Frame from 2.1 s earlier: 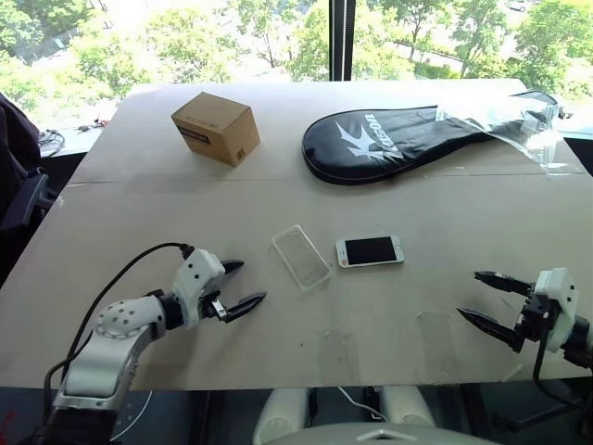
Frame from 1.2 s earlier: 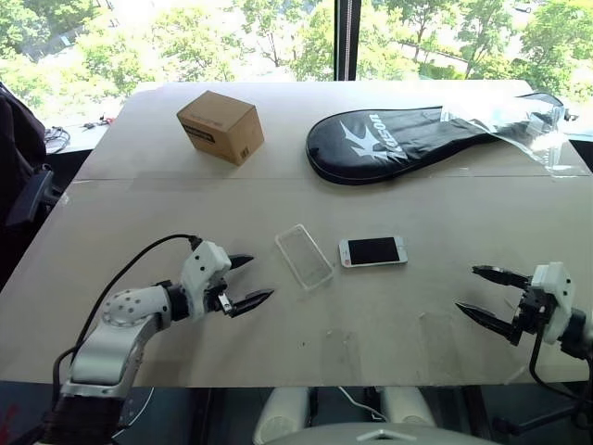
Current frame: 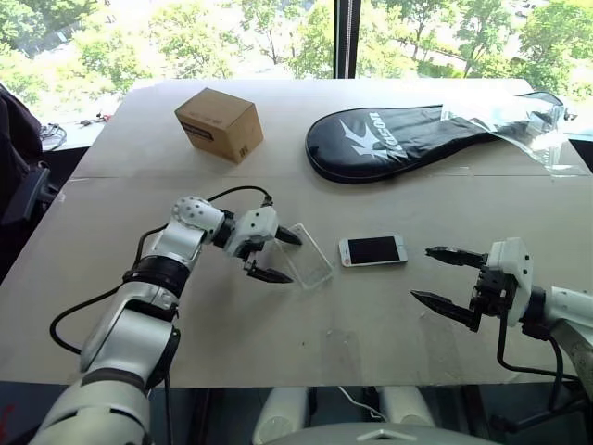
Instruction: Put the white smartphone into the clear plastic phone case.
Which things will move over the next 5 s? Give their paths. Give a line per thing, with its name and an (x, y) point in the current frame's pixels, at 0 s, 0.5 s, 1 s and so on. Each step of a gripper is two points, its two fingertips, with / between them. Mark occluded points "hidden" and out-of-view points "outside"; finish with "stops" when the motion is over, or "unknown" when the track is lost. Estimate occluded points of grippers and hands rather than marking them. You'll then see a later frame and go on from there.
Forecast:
clear plastic phone case: (302, 258) (302, 253) (371, 293) (372, 287) (373, 279) (375, 277) (372, 276) (372, 276) (369, 276) stops
white smartphone: (371, 251) (371, 251) (387, 252) (389, 253) (391, 254) (390, 254) (385, 252) (384, 252) (382, 252) stops
left gripper: (302, 244)/(294, 281) (304, 264)/(303, 269) (373, 306)/(373, 311) (365, 281)/(370, 301) (354, 250)/(364, 290) (337, 249)/(349, 294) (332, 240)/(346, 283) (326, 235)/(343, 277) (324, 236)/(341, 277) (319, 238)/(337, 277) (317, 240)/(335, 279)
right gripper: (425, 251)/(410, 292) (423, 245)/(409, 288) (440, 275)/(432, 324) (424, 253)/(415, 297) (399, 226)/(390, 262) (406, 220)/(412, 258) (394, 220)/(405, 257) (394, 226)/(406, 256) (407, 240)/(412, 252) (391, 228)/(407, 262) (378, 229)/(399, 261)

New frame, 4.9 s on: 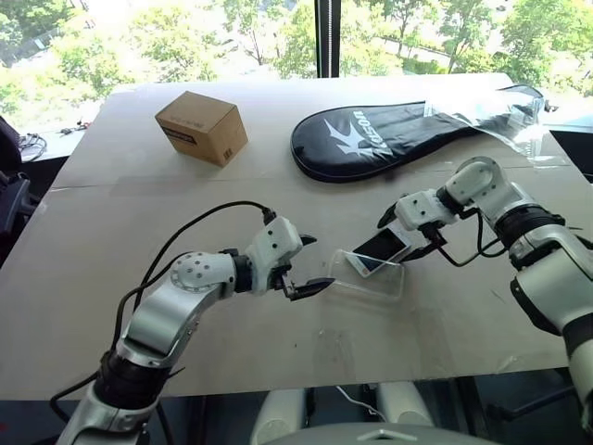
clear plastic phone case: (366, 275) (366, 275) (383, 261) (390, 264) (390, 264) (394, 264) stops
white smartphone: (378, 251) (381, 253) (405, 242) (418, 229) (433, 239) (408, 271) (408, 264) (404, 267) (402, 263) (400, 259) (399, 259)
left gripper: (317, 240)/(335, 279) (316, 240)/(335, 279) (324, 237)/(342, 276) (333, 231)/(347, 271) (341, 224)/(356, 265) (350, 216)/(361, 257) (365, 223)/(372, 254) (382, 242)/(383, 254) (386, 248)/(386, 253) stops
right gripper: (377, 227)/(398, 261) (384, 235)/(400, 259) (412, 229)/(425, 254) (423, 211)/(433, 242) (443, 227)/(446, 260) (423, 266)/(417, 298) (424, 260)/(414, 289) (422, 264)/(411, 292) (420, 260)/(409, 287) (417, 256)/(405, 282) (416, 256)/(404, 282)

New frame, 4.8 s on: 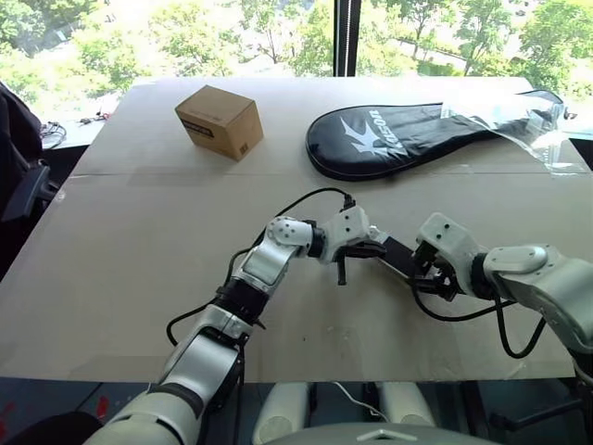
clear plastic phone case: (394, 260) (394, 260) (394, 260) (392, 260) (392, 261) (392, 261) (391, 262) (391, 263) (390, 264) (396, 267) (405, 274)
white smartphone: (399, 259) (399, 259) (401, 260) (401, 261) (397, 261) (398, 261) (397, 264) (396, 266) (397, 268) (407, 272) (415, 281)
left gripper: (386, 248)/(386, 253) (386, 250)/(386, 254) (386, 250)/(386, 255) (384, 250)/(384, 255) (382, 250)/(382, 255) (373, 248)/(373, 252) (374, 248)/(374, 252) (373, 251)/(373, 255) (359, 242)/(359, 245) (350, 228)/(350, 232) (362, 244)/(362, 248)
right gripper: (416, 256)/(405, 282) (415, 256)/(404, 282) (413, 250)/(393, 284) (415, 239)/(410, 250) (408, 254)/(406, 259) (408, 254)/(406, 259) (408, 256)/(406, 261) (399, 258)/(397, 263) (385, 247)/(384, 251) (405, 230)/(404, 234) (445, 270)/(444, 274)

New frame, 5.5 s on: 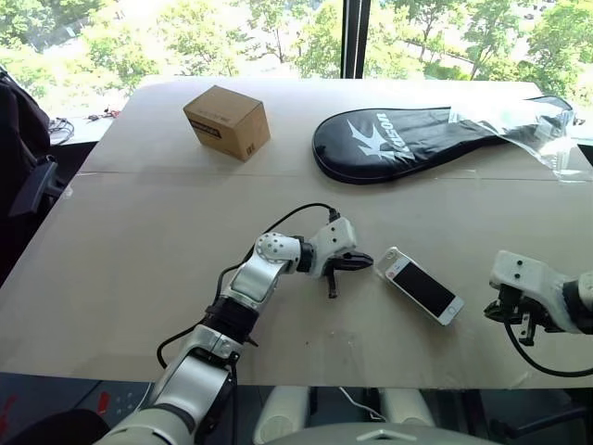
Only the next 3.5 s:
clear plastic phone case: (413, 282) (410, 276) (399, 266) (384, 263) (378, 263) (376, 263) (373, 267) (372, 266)
white smartphone: (423, 289) (415, 279) (400, 266) (384, 262) (378, 262) (376, 262) (373, 267) (372, 266)
left gripper: (373, 260)/(373, 263) (371, 260)/(371, 264) (361, 265)/(361, 268) (335, 251)/(335, 254) (369, 252)/(369, 256) (375, 264)/(375, 267) (367, 269)/(366, 273) (346, 250)/(350, 269)
right gripper: (485, 310)/(485, 314) (449, 303)/(448, 307) (432, 275)/(431, 279) (420, 264)/(420, 268) (407, 247)/(407, 251) (397, 254)/(397, 258) (393, 261)/(393, 265) (399, 253)/(394, 276)

